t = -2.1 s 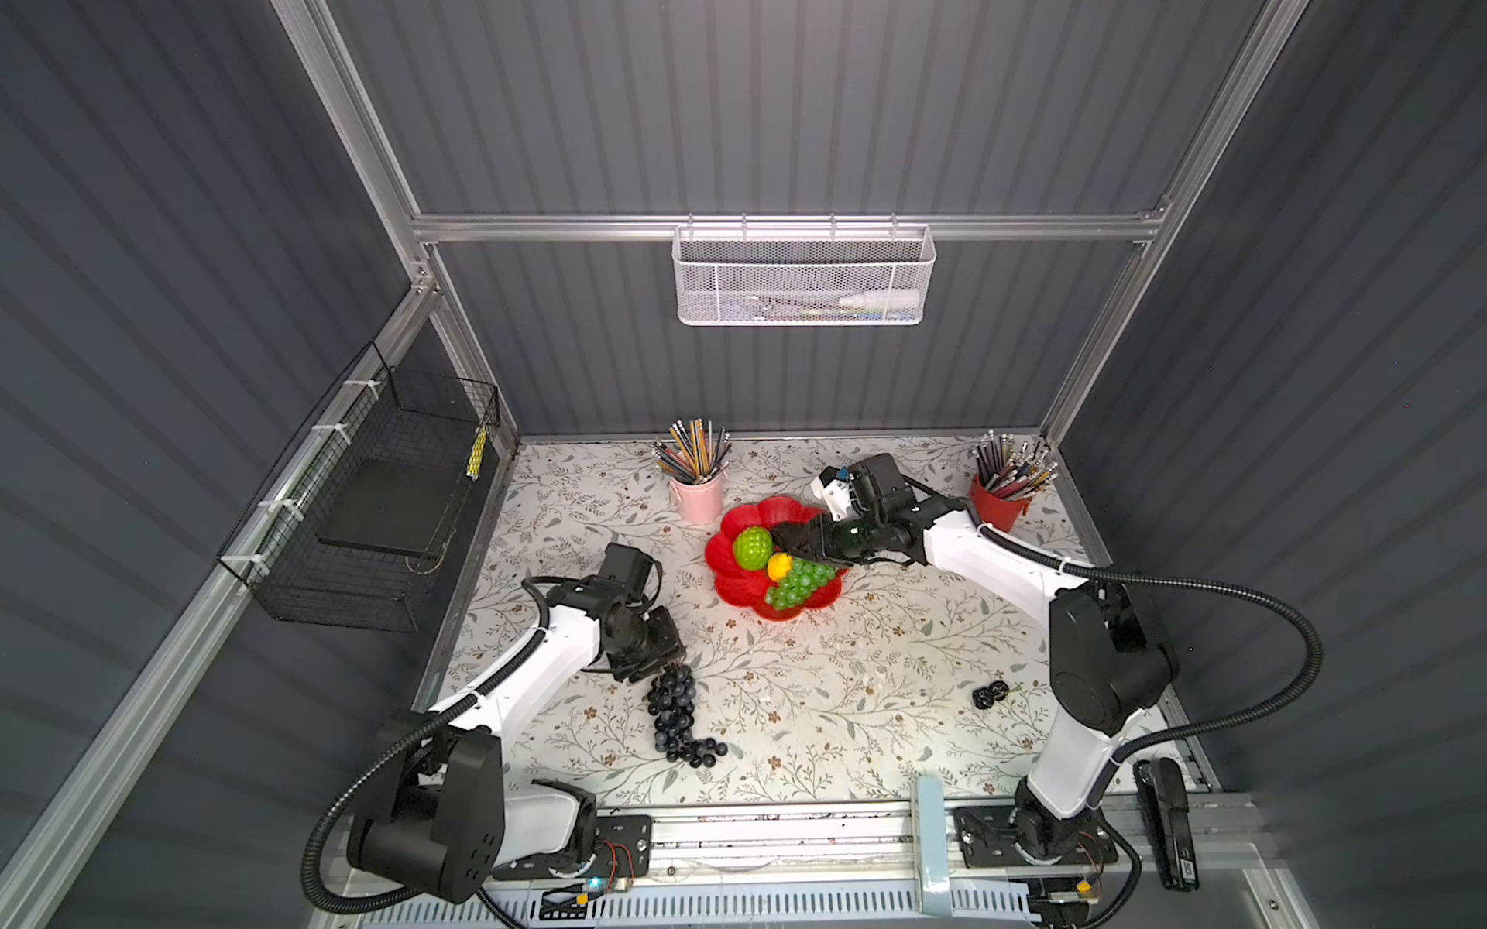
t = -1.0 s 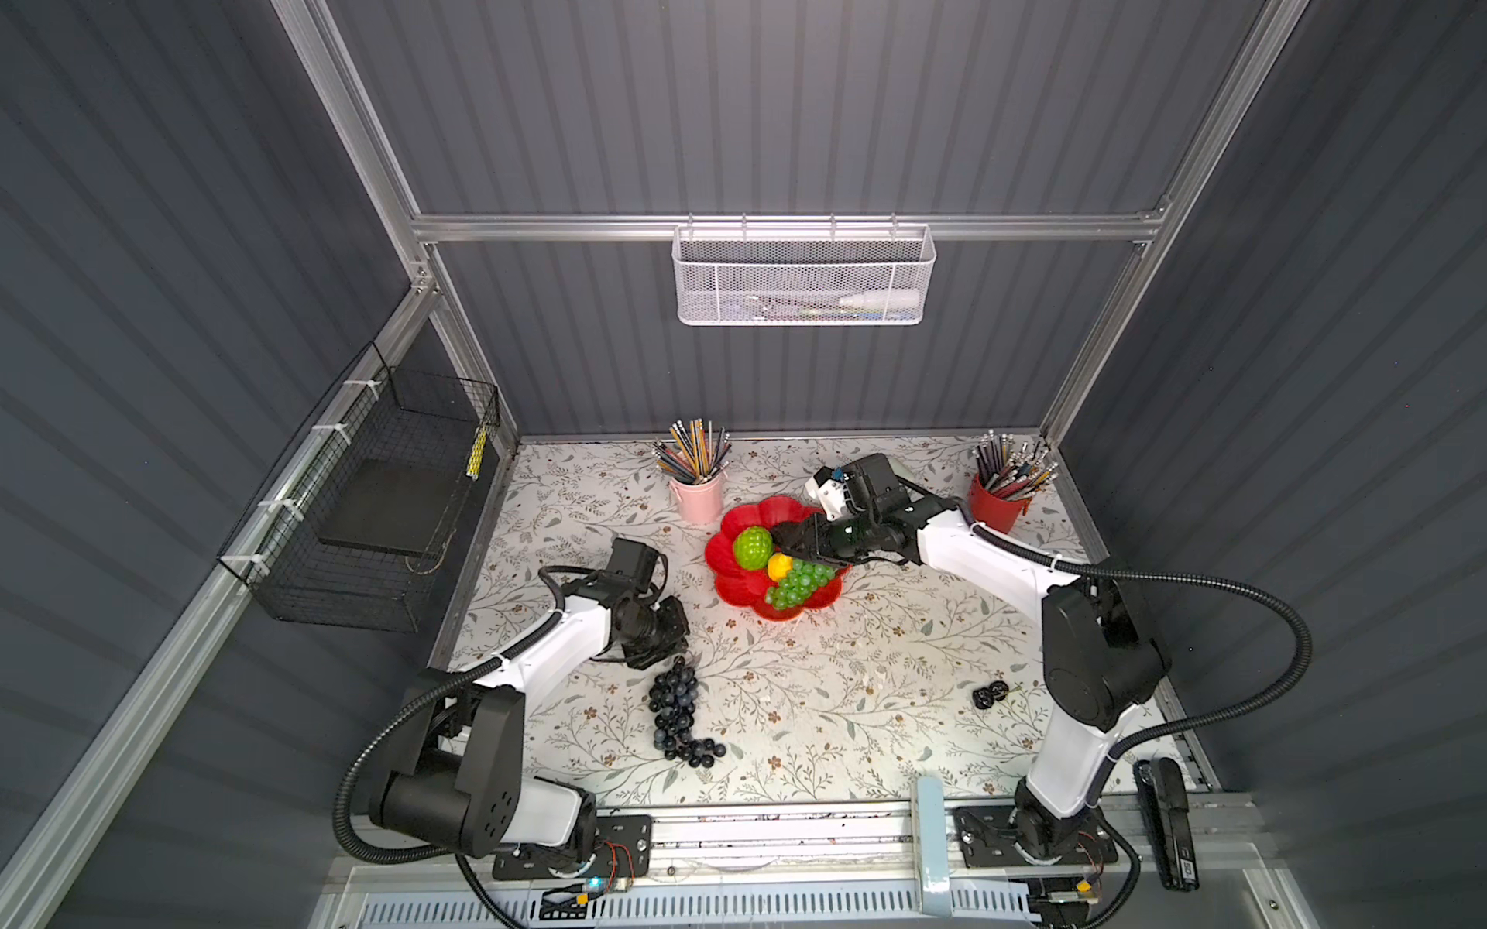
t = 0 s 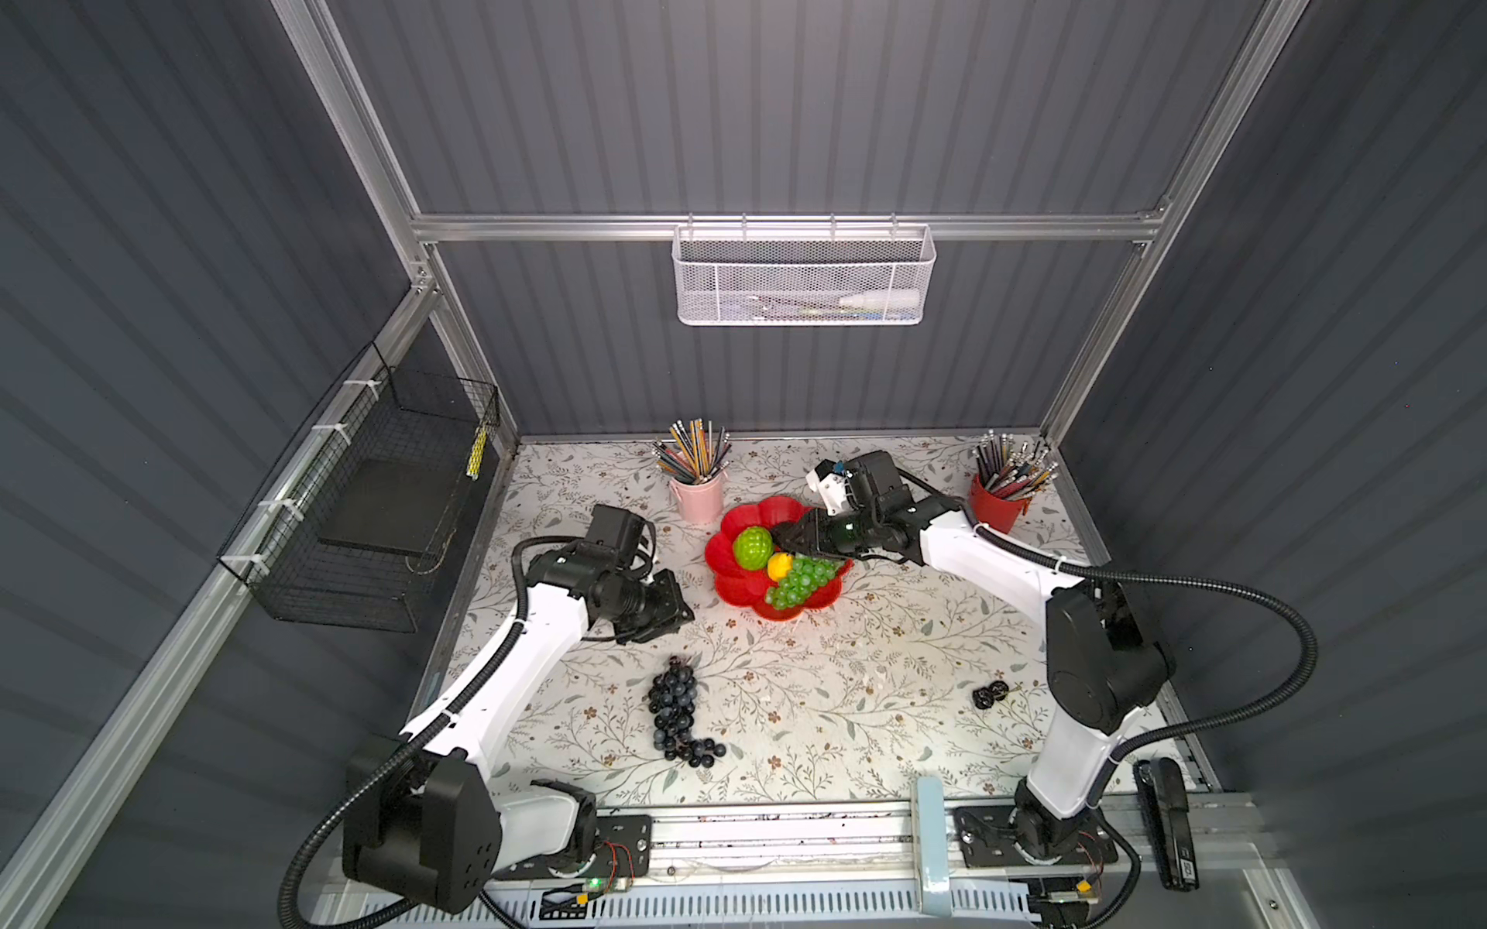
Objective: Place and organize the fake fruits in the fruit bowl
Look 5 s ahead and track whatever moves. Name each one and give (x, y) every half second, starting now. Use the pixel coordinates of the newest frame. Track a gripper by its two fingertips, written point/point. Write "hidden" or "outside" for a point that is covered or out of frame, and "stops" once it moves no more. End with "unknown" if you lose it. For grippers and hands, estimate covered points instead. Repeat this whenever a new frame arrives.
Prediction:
black grape bunch: (678, 713) (678, 713) (678, 713) (678, 713) (678, 713) (681, 708) (706, 600) (730, 556) (753, 562) (793, 574) (793, 577)
robot's left gripper: (680, 624)/(692, 617) (668, 662)/(685, 652) (659, 683)/(684, 669) (668, 659)/(691, 646) (681, 645)/(686, 642) (685, 635)/(686, 635) (699, 572)/(700, 572) (720, 504)/(720, 504) (760, 512)/(760, 512) (785, 531)/(786, 530) (791, 533)/(791, 533)
robot's right gripper: (781, 540)/(793, 542) (780, 541)/(792, 542) (778, 549)/(790, 550) (778, 549)/(790, 551) (778, 549)/(790, 551) (781, 543)/(793, 544) (796, 550)/(809, 551) (803, 530)/(815, 530) (808, 528)/(819, 530) (817, 535)/(829, 537) (819, 542)/(832, 543)

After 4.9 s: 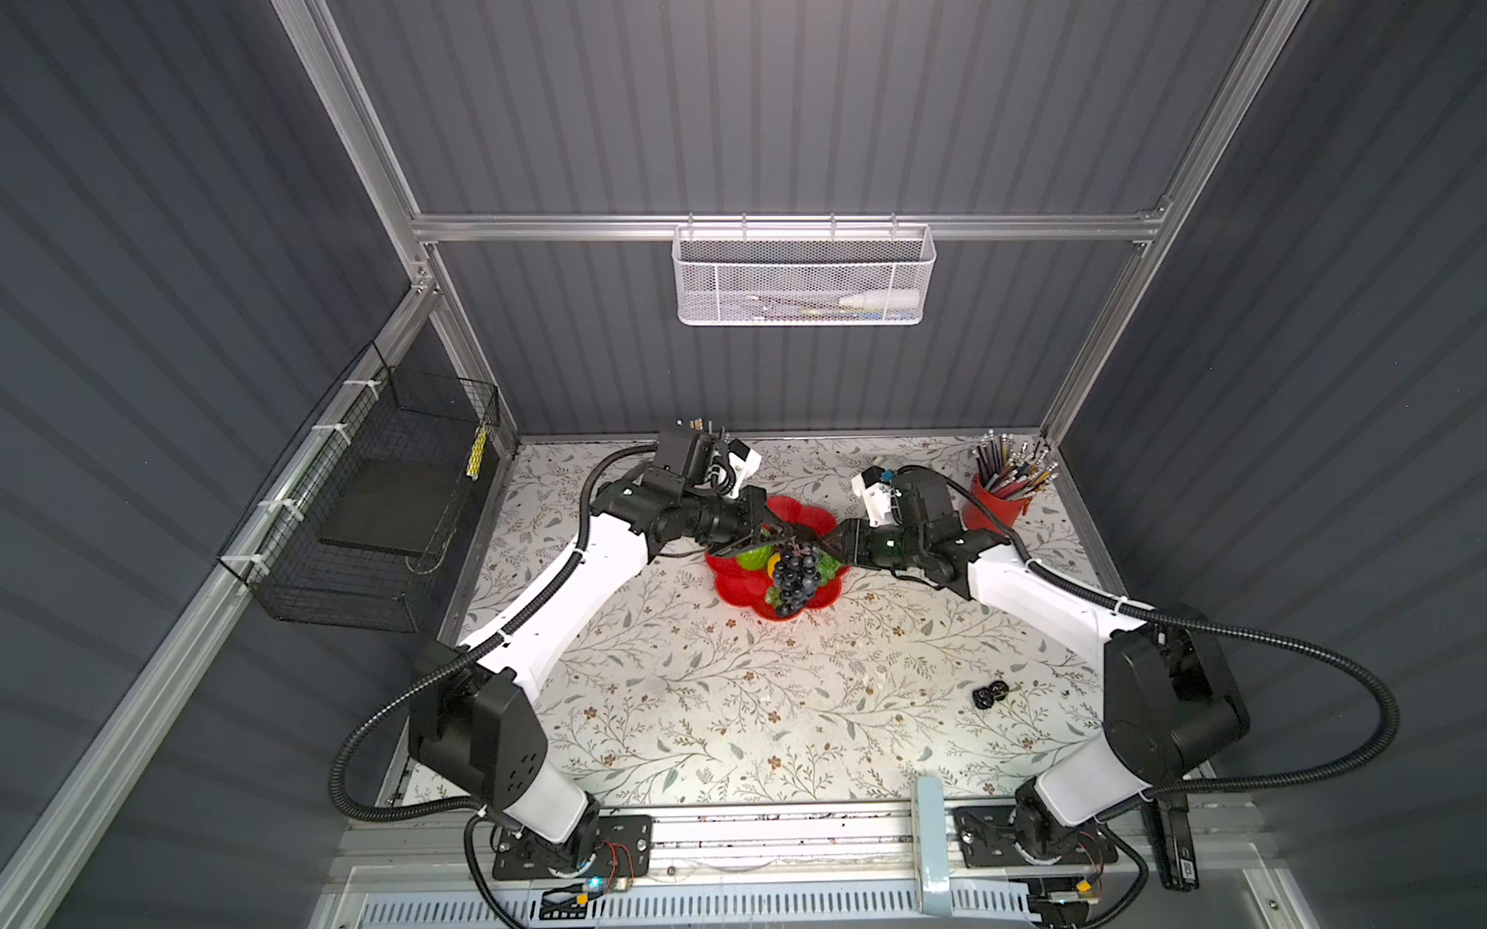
black grape bunch: (795, 576) (785, 581) (762, 578) (754, 580) stops
robot's left gripper: (791, 533)/(791, 533) (778, 536)/(779, 536) (746, 538)/(746, 538) (738, 544)/(739, 544) (736, 550)/(736, 550) (740, 537)/(741, 537) (745, 521)/(746, 521) (736, 530)/(751, 523) (718, 512)/(750, 503) (683, 506)/(726, 501) (695, 503)/(736, 496)
robot's right gripper: (819, 540)/(830, 542) (819, 541)/(831, 542) (807, 538)/(819, 539) (800, 545)/(812, 545) (787, 559)/(799, 557) (787, 558)/(800, 557) (787, 556)/(799, 555) (788, 555)/(802, 554) (836, 544)/(853, 545) (950, 583)/(978, 602) (990, 648)/(1025, 684)

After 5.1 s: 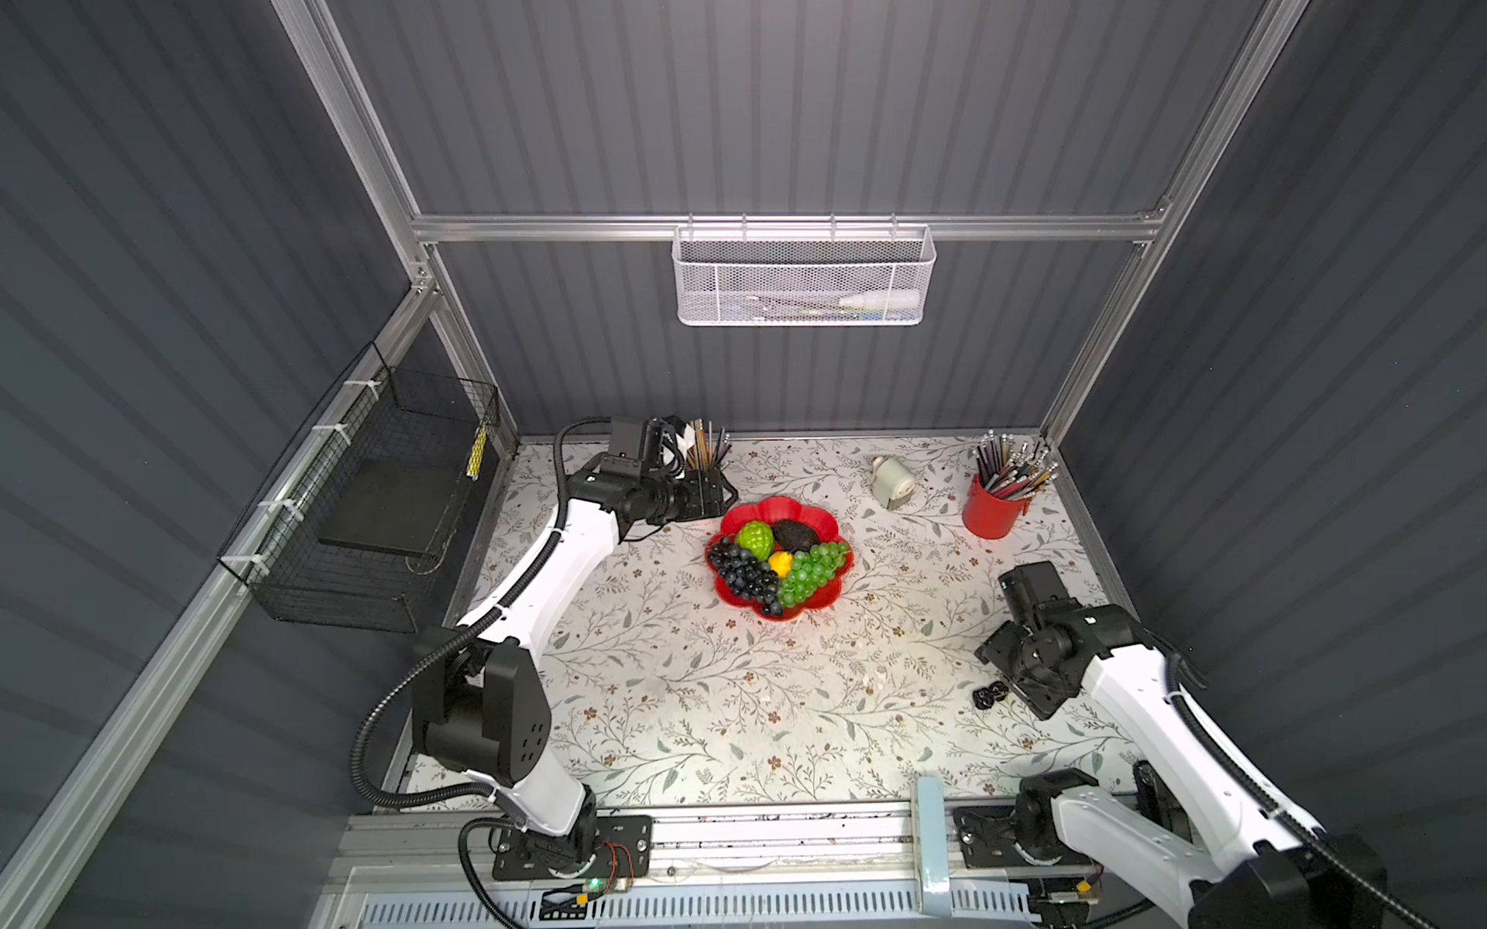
pair of dark cherries: (990, 694) (990, 694) (988, 692) (988, 692) (988, 692) (988, 692) (988, 690) (978, 664) (914, 582) (788, 552) (761, 552)
robot's left gripper: (695, 502)/(735, 495) (695, 504)/(735, 497) (695, 506)/(735, 499) (696, 507)/(735, 498) (699, 516)/(736, 505) (699, 519)/(737, 508) (701, 521)/(738, 509) (705, 522)/(743, 511) (700, 545)/(739, 532) (689, 550)/(729, 537) (688, 550)/(728, 537)
robot's right gripper: (988, 654)/(1023, 689) (993, 681)/(1020, 713) (1002, 677)/(1004, 680) (1003, 652)/(1003, 652) (993, 663)/(1016, 686) (994, 675)/(1017, 697) (1005, 674)/(1006, 676) (1006, 656)/(1006, 656) (925, 548)/(925, 548) (781, 517)/(781, 517) (753, 532)/(753, 532)

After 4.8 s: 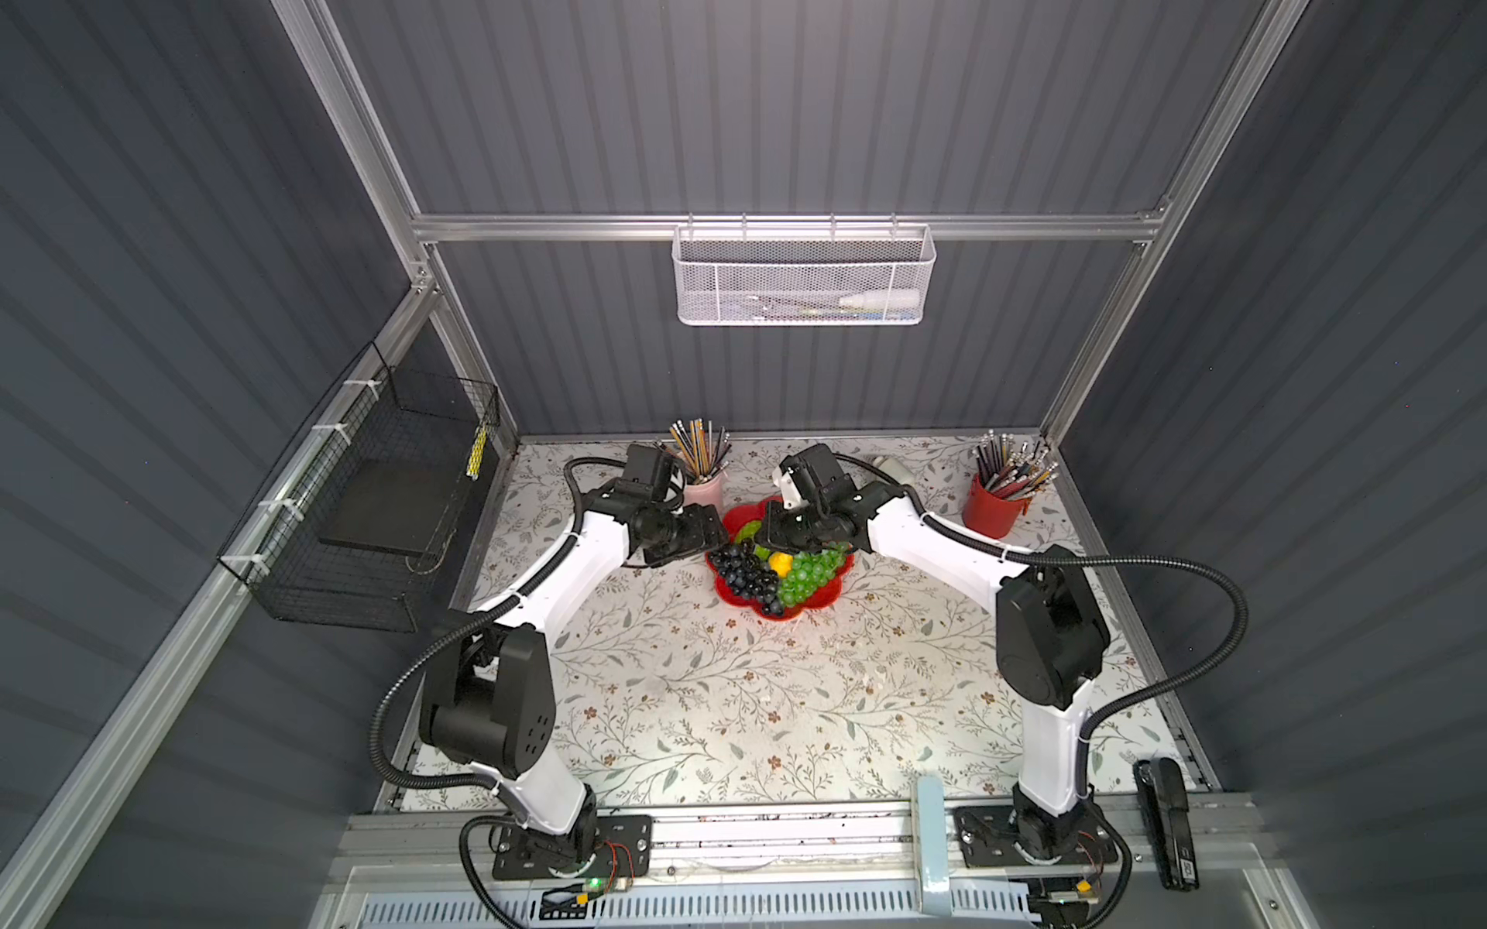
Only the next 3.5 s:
robot's left gripper: (688, 550)/(728, 537) (688, 550)/(728, 537) (688, 552)/(729, 539) (689, 546)/(729, 533) (656, 518)/(709, 503) (594, 573)/(650, 574) (573, 574)/(628, 569) (573, 571)/(627, 565)
robot's right gripper: (754, 535)/(754, 535) (763, 541)/(763, 541) (779, 550)/(779, 550) (771, 537)/(791, 540) (846, 459)/(897, 462) (990, 524)/(1052, 528) (971, 554)/(1026, 559) (969, 547)/(1024, 551)

